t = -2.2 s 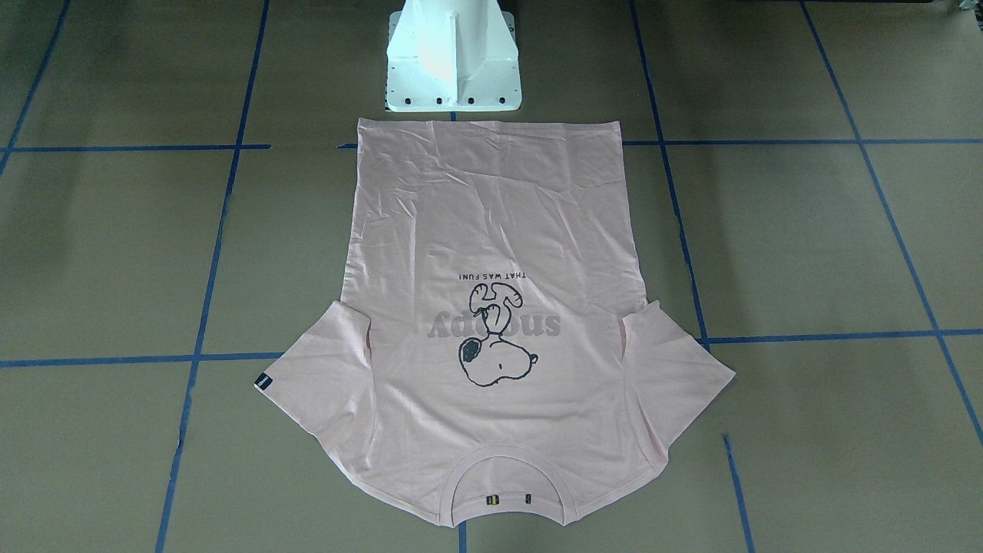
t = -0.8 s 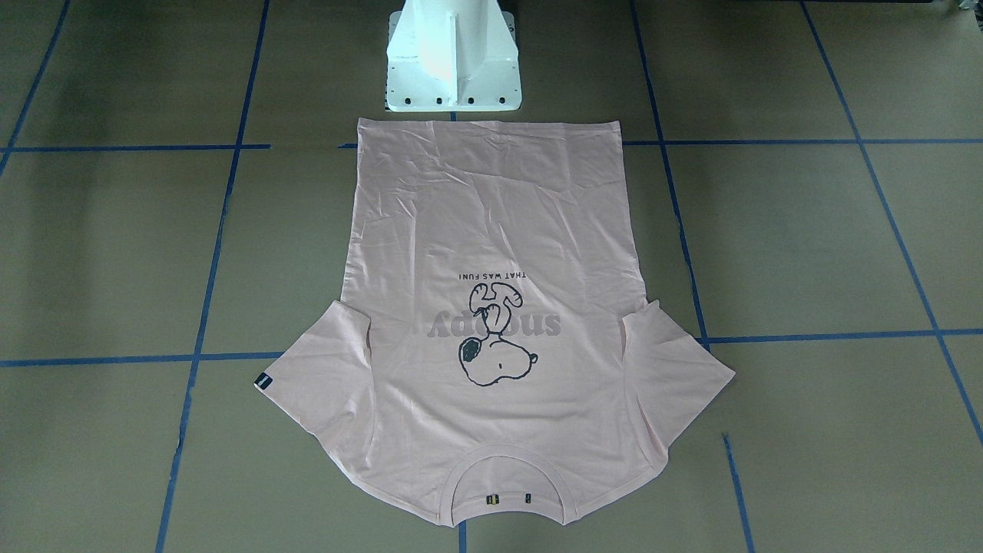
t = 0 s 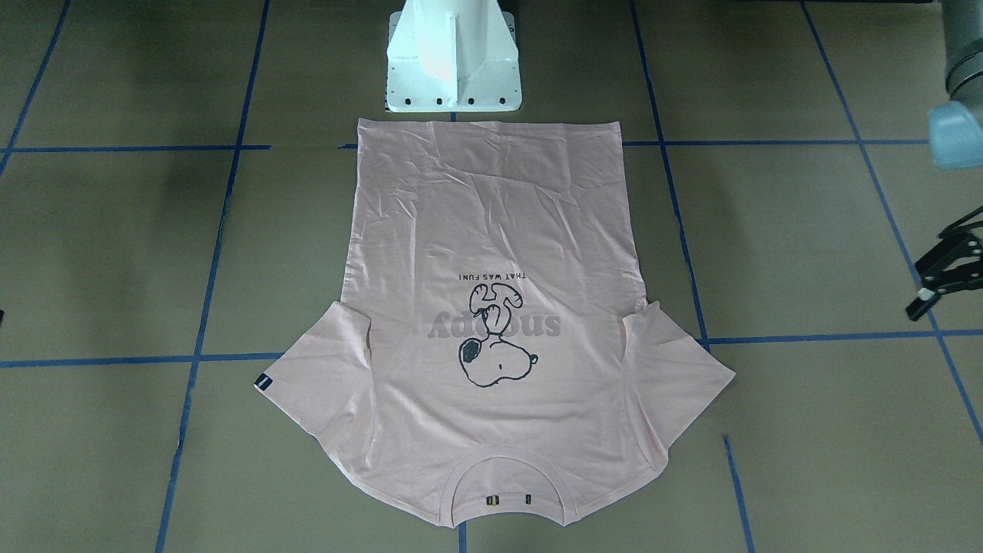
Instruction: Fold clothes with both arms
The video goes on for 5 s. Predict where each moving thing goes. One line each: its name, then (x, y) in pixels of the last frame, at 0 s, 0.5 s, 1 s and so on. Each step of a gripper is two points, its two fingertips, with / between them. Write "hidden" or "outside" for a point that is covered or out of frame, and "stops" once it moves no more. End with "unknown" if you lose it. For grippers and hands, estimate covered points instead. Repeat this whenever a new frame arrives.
robot's left gripper: outside/(920, 316) (917, 359)/(846, 332) (873, 369)/(804, 350) (866, 368)/(797, 349) stops
robot's right gripper: outside (178, 350)/(106, 363) (267, 360)/(214, 363) (268, 392)/(235, 393) (281, 385)/(249, 387) (279, 386)/(247, 387) (273, 389)/(256, 389) (275, 390)/(274, 390) (310, 383)/(309, 383) (377, 376)/(377, 376) (401, 375)/(398, 375)

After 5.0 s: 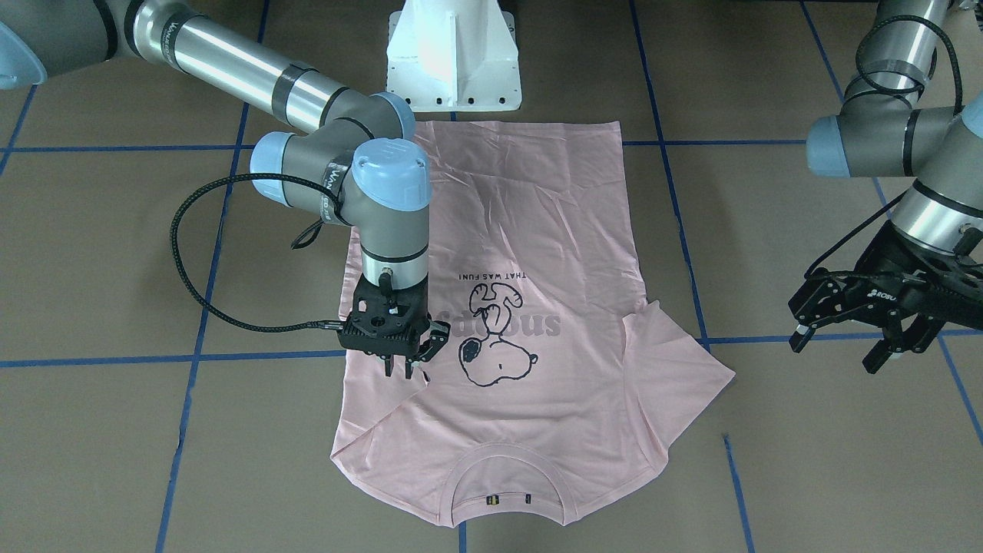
robot's left gripper: (865, 369)/(796, 349) (822, 364)/(760, 348) (794, 372)/(745, 366) (755, 383)/(719, 380) (749, 385)/(716, 382) (743, 382)/(711, 379) (736, 379)/(710, 377) (729, 377)/(708, 374) (712, 376)/(712, 376) (687, 365)/(687, 365) (608, 352)/(608, 352)
robot's right gripper: (403, 375)/(397, 374) (427, 370)/(369, 370) (333, 343)/(262, 353) (311, 335)/(239, 346) stops

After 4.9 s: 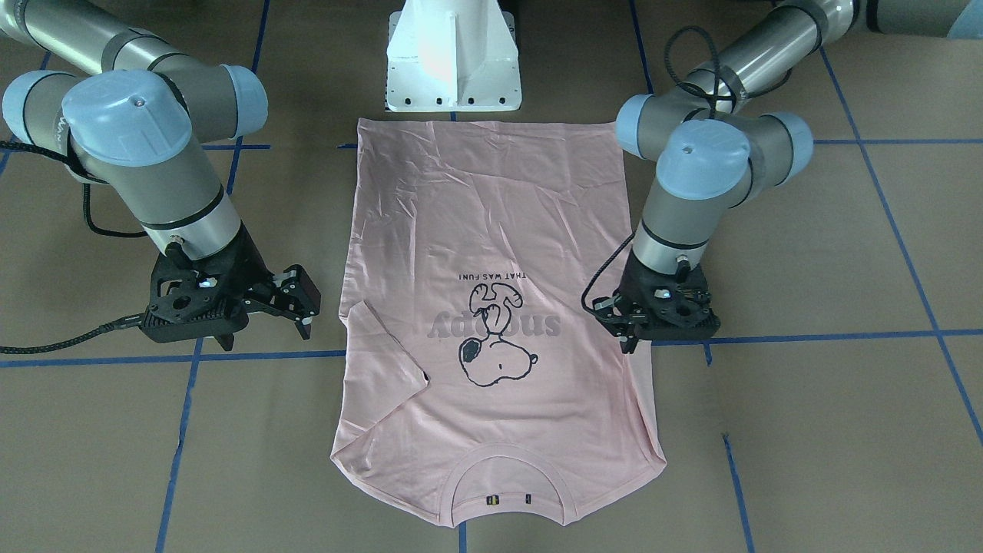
robot's left gripper: (627, 350)/(627, 350) (577, 377)/(576, 377) (590, 360)/(549, 358) (604, 287)/(546, 274) (610, 208)/(557, 190) (598, 154)/(551, 144) (600, 133)/(572, 132) (608, 123)/(583, 124) (619, 125)/(596, 127) (620, 127)/(600, 128) (611, 128)/(609, 129)
robot's right gripper: (306, 336)/(235, 346) (306, 336)/(236, 346) (314, 328)/(244, 340) (361, 259)/(298, 268) (414, 152)/(361, 154) (415, 103)/(372, 103) (400, 101)/(361, 102) stops

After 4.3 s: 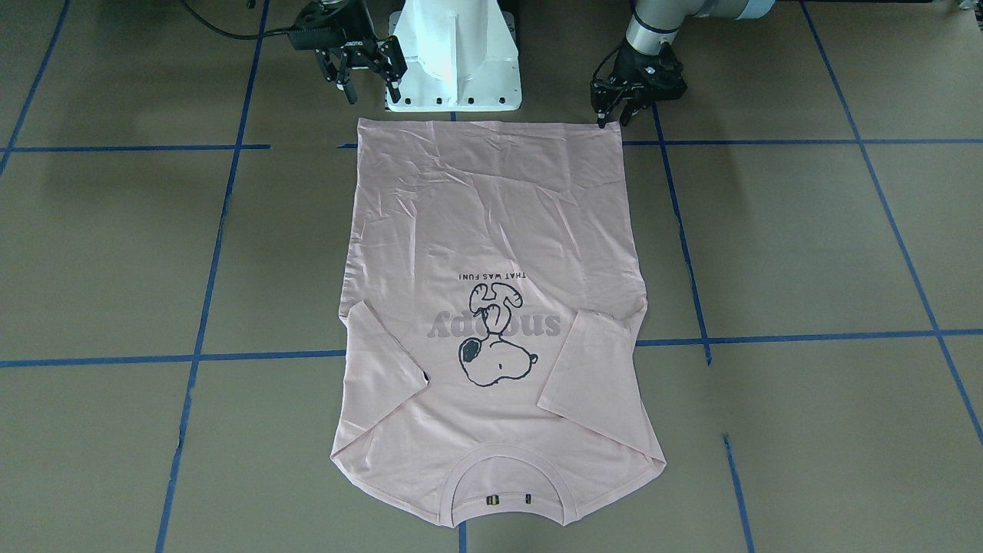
pink Snoopy T-shirt: (495, 321) (495, 321) (495, 321) (495, 321) (495, 321) (495, 321) (495, 321) (492, 296) (488, 268) (485, 239) (485, 237)
robot's left gripper: (621, 126)/(599, 128) (613, 128)/(607, 129) (611, 128)/(610, 128) (609, 127)/(609, 127) (608, 127)/(607, 127) (608, 126)/(607, 126) (608, 126)/(607, 126) (608, 125)/(607, 125) (605, 122)/(604, 122) (591, 37)/(590, 37) outside
robot's right gripper: (397, 102)/(357, 104) (397, 102)/(357, 104) (397, 103)/(357, 104) (391, 117)/(359, 116) (380, 125)/(355, 123) (378, 126)/(354, 124) (376, 126)/(358, 124) (374, 126)/(360, 124) (366, 126)/(365, 126) (341, 60)/(340, 60) (322, 9)/(321, 9)

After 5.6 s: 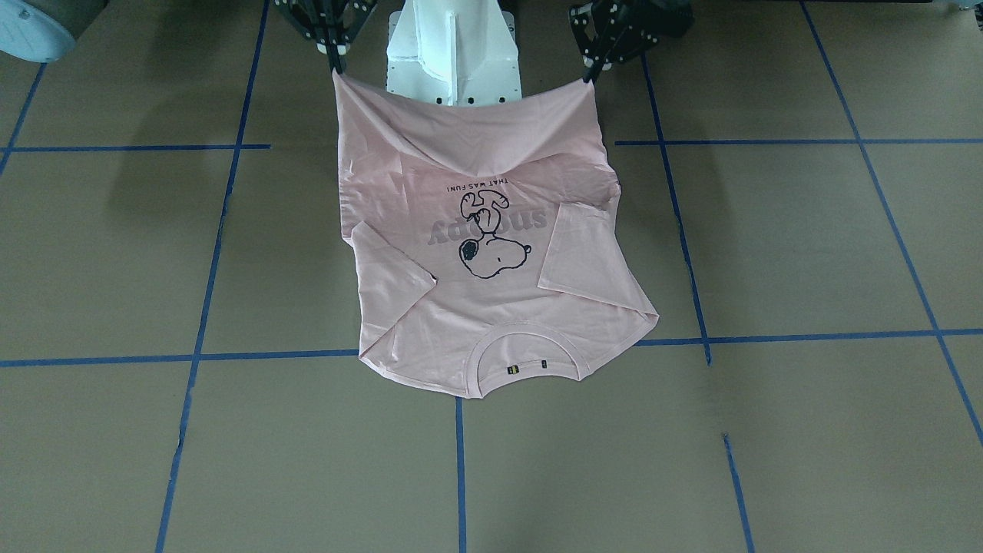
pink Snoopy T-shirt: (487, 241) (495, 277) (500, 282) stops
robot's left gripper: (595, 106)/(594, 106) (652, 205)/(651, 205) (658, 283)/(656, 283) (668, 330)/(667, 330) (672, 332)/(664, 332) (701, 285)/(656, 279) (668, 218)/(621, 214) (624, 202)/(601, 202) (627, 199)/(604, 199) (630, 196)/(607, 196) (621, 191)/(605, 191)
robot's right gripper: (348, 94)/(347, 94) (357, 211)/(356, 211) (361, 309)/(360, 309) (359, 357)/(358, 357) (358, 363)/(353, 362) (373, 351)/(328, 350) (368, 327)/(305, 328) stops

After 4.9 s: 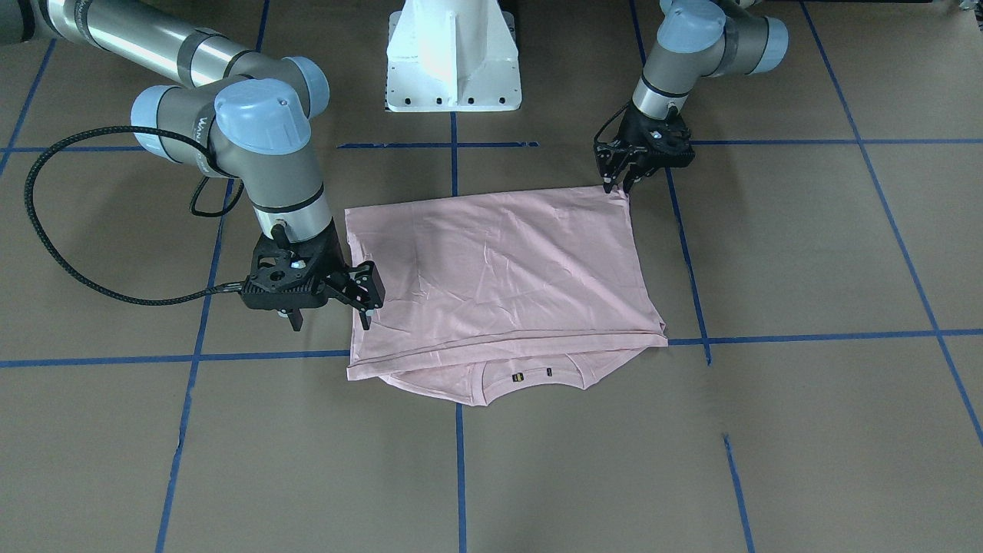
pink Snoopy T-shirt: (502, 289) (502, 289) (512, 291) (530, 302) (572, 340) (614, 379) (627, 390) stops
robot's left gripper: (623, 192)/(605, 192) (618, 191)/(607, 191) (623, 191)/(622, 191) (683, 233)/(682, 233) (745, 372)/(744, 372) (805, 502)/(800, 501) (836, 493)/(794, 484) (820, 461)/(751, 444) (811, 453)/(743, 435) stops
robot's right gripper: (366, 327)/(303, 328) (366, 327)/(303, 328) (366, 327)/(303, 328) (366, 327)/(303, 328) (362, 329)/(299, 329) (358, 331)/(295, 331) (392, 321)/(333, 317) (485, 310)/(438, 297) (517, 301)/(485, 289) (522, 296)/(489, 285) (528, 293)/(496, 283)

